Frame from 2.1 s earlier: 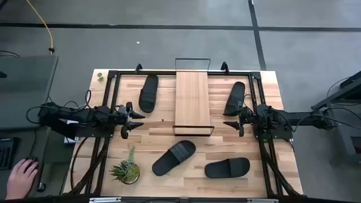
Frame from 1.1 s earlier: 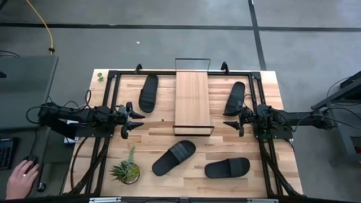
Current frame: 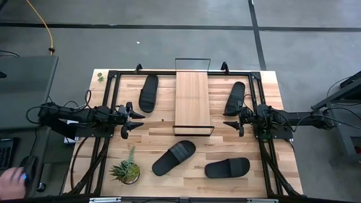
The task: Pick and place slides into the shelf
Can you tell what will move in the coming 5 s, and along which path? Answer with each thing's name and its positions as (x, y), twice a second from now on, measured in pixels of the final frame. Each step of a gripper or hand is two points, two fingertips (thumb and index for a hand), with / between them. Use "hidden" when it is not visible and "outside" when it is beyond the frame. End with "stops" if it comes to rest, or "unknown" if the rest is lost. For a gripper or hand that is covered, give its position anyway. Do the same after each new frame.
robot's left gripper: (145, 118)/(144, 123) (145, 118)/(144, 123) (145, 118)/(144, 123) (145, 118)/(144, 123) (145, 118)/(144, 123) (145, 118)/(144, 124) (145, 118)/(144, 123) (145, 118)/(144, 123) (145, 118)/(144, 123) (145, 116)/(145, 122) (140, 102)/(140, 107)
robot's right gripper: (223, 122)/(223, 115) (223, 122)/(223, 115) (223, 122)/(223, 115) (223, 122)/(223, 115) (223, 122)/(223, 115) (223, 122)/(223, 115) (223, 122)/(223, 115) (223, 122)/(223, 115) (223, 122)/(223, 115) (223, 122)/(223, 115) (224, 112)/(225, 105)

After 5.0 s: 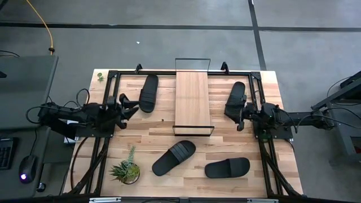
robot's left gripper: (140, 102)/(140, 107) (138, 100)/(138, 105) (138, 99)/(138, 104) (136, 96)/(138, 101) stops
robot's right gripper: (224, 112)/(225, 105) (225, 120)/(224, 112) (226, 117)/(225, 109) (225, 112)/(226, 105) (225, 113)/(227, 106) (224, 110)/(228, 103) (223, 110)/(227, 103) (229, 111)/(233, 105) (230, 113)/(234, 107) (234, 109)/(237, 104) (236, 106)/(240, 101)

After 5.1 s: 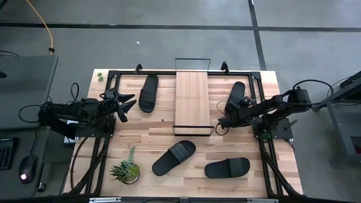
black slide sandal: (235, 99) (235, 99) (235, 99) (226, 100) (209, 105) (199, 116) (195, 125) (192, 128) stops
robot's left gripper: (135, 95)/(137, 100) (135, 95)/(137, 100) (135, 95)/(137, 100) (136, 96)/(138, 101) (139, 101)/(140, 107) (149, 112)/(148, 119) (158, 119)/(157, 126) (161, 118)/(160, 126) (169, 123)/(167, 131) (173, 128)/(171, 135) (173, 129)/(172, 132)
robot's right gripper: (236, 106)/(241, 101) (239, 104)/(239, 103) (239, 103)/(239, 103) (232, 102)/(232, 102) (219, 104)/(219, 104) (210, 113)/(210, 113) (203, 123)/(203, 123) (201, 124)/(201, 124) stops

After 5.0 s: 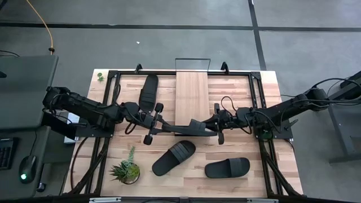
black slide sandal: (190, 129) (187, 128) (185, 127) (181, 123) (179, 109) (179, 90) (182, 85) (185, 80) (189, 77) (192, 76) (191, 72)
human hand: outside outside outside outside outside outside outside (138, 195)/(138, 185) (144, 184)/(146, 175) (150, 176)/(151, 169) (148, 171)/(148, 164)
robot's left gripper: (173, 129)/(172, 132) (173, 128)/(173, 131) (170, 125)/(170, 126) (164, 118)/(164, 120) (165, 111)/(165, 113) (166, 95)/(166, 97) (170, 86)/(170, 87) (172, 82)/(172, 83) (178, 78)/(178, 79) (179, 76)/(178, 77) (179, 72)/(179, 73)
robot's right gripper: (199, 124)/(199, 124) (199, 124)/(199, 124) (199, 124)/(199, 119) (200, 122)/(200, 117) (200, 122)/(200, 117) (205, 118)/(205, 113) (204, 118)/(205, 113) stops

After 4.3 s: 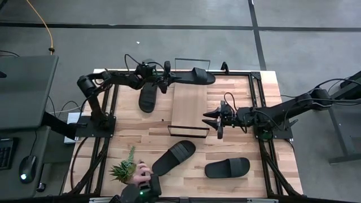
black slide sandal: (192, 77) (191, 74) (191, 70) (190, 71) (189, 71) (190, 73) (191, 74) (191, 76) stops
human hand: (150, 178)/(152, 171) (149, 173)/(149, 166) (148, 169)/(147, 161) (148, 168)/(147, 162) (147, 168)/(147, 162) (149, 170)/(149, 164) (151, 174)/(152, 167) (155, 180)/(154, 172) (153, 184)/(150, 177) (148, 198)/(151, 189) outside
robot's left gripper: (180, 78)/(180, 79) (178, 74)/(178, 75) (179, 71)/(179, 72) (179, 69)/(178, 72) (178, 70)/(178, 74) (182, 68)/(181, 73) (184, 66)/(183, 76) (184, 70)/(182, 81) (180, 74)/(179, 85) (181, 83)/(179, 94) (183, 95)/(182, 107)
robot's right gripper: (202, 120)/(203, 115) (202, 120)/(202, 115) (202, 119)/(203, 114) (202, 119)/(203, 114) (202, 119)/(203, 114) (202, 119)/(203, 114) (202, 119)/(203, 114) (202, 119)/(203, 115) (202, 120)/(202, 115) (202, 116)/(203, 112) (204, 106)/(206, 102)

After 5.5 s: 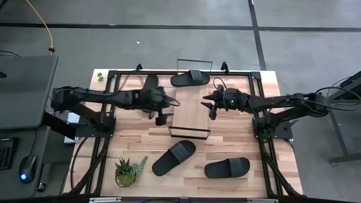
robot's left gripper: (172, 102)/(173, 114) (163, 101)/(165, 114) (161, 103)/(163, 116) (161, 103)/(163, 115) (161, 103)/(163, 115) (161, 103)/(163, 115) (161, 103)/(163, 115) (161, 103)/(163, 116) (160, 105)/(162, 117) stops
robot's right gripper: (200, 103)/(202, 98) (195, 100)/(197, 95) (185, 98)/(186, 94) (188, 90)/(190, 86) (191, 87)/(193, 83) (190, 84)/(193, 80) (188, 83)/(191, 80) (186, 88)/(188, 85) (187, 88)/(189, 85) (196, 94)/(197, 90) (198, 106)/(199, 102)

